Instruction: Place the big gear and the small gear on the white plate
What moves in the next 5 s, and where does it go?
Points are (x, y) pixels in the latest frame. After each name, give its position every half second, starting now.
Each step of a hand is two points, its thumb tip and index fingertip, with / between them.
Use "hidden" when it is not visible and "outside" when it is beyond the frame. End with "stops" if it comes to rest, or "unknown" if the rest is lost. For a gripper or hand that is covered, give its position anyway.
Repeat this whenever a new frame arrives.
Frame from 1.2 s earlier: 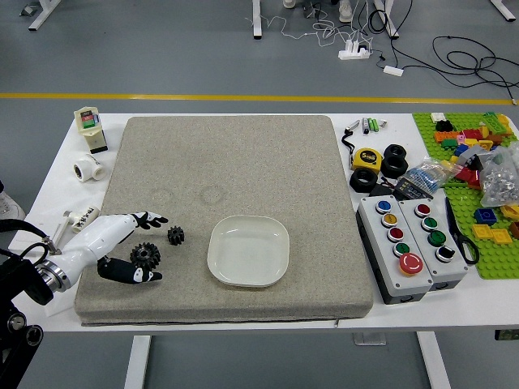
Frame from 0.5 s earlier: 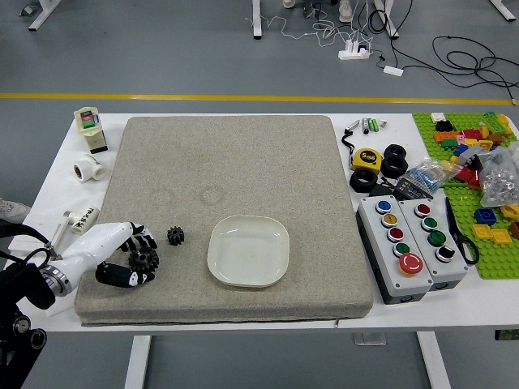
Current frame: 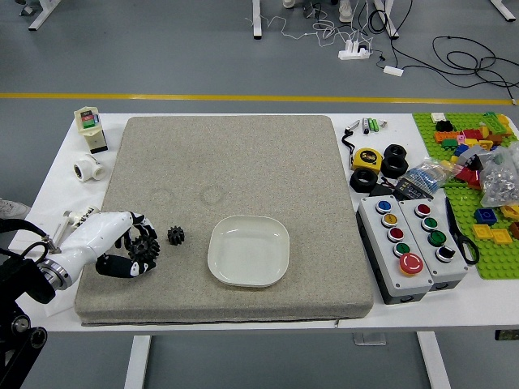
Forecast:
big dark gear: (145, 249) (206, 233) (255, 245) (261, 241) stops
small dark gear: (176, 235) (176, 235) hidden hidden hidden (176, 235) (178, 227) (209, 223) (255, 242) (271, 258) (271, 258)
white and black robot hand: (154, 264)/(150, 238) (214, 251)/(212, 222) (258, 264)/(259, 229) (245, 253)/(236, 198) (198, 245)/(192, 205) (180, 247)/(181, 226) (182, 237)/(180, 220) (212, 233)/(210, 215) (249, 251)/(248, 219) (247, 264)/(244, 197) (199, 207)/(173, 158)

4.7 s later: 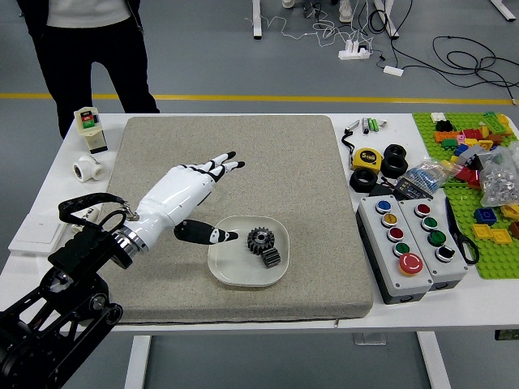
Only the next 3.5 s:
white and black robot hand: (237, 236)/(224, 170) (174, 187)/(139, 149) (157, 170)/(151, 166) (119, 153)/(133, 155) (94, 144)/(118, 149) (92, 143)/(114, 148) stops

